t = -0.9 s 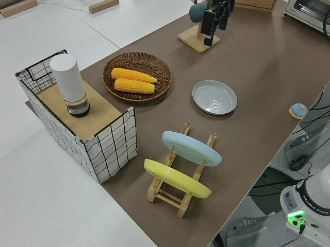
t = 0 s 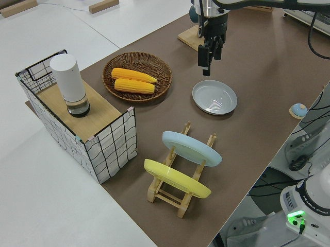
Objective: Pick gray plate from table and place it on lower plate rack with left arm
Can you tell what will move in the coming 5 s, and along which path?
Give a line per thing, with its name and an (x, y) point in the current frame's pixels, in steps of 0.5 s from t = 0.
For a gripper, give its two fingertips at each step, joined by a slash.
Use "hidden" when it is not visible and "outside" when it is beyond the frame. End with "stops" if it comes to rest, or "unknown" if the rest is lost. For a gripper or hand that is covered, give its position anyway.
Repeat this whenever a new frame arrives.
gray plate: (214, 97) (214, 97) (214, 97) (214, 97) (214, 97) (214, 97) (214, 97) (212, 95) (209, 94) (207, 93) (210, 104)
black robot gripper: (206, 75)/(218, 59) (203, 91)/(214, 75) (200, 107)/(211, 91) (202, 113)/(211, 98) (203, 116)/(211, 103) (205, 114)/(209, 105) (206, 111)/(208, 108) (204, 107)/(206, 104) (202, 103)/(203, 99) (200, 98)/(202, 95) (203, 101)/(204, 98)

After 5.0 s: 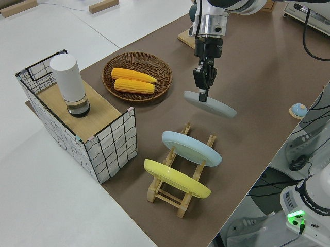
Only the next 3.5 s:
gray plate: (210, 104) (207, 109) (206, 117) (205, 124) (203, 126) stops
black robot gripper: (203, 101)/(204, 98) (200, 97)/(202, 95) (202, 105)/(204, 102) (206, 112)/(208, 106) (210, 114)/(214, 103) (214, 101)/(217, 90) (212, 83)/(217, 72) (210, 65)/(216, 53)

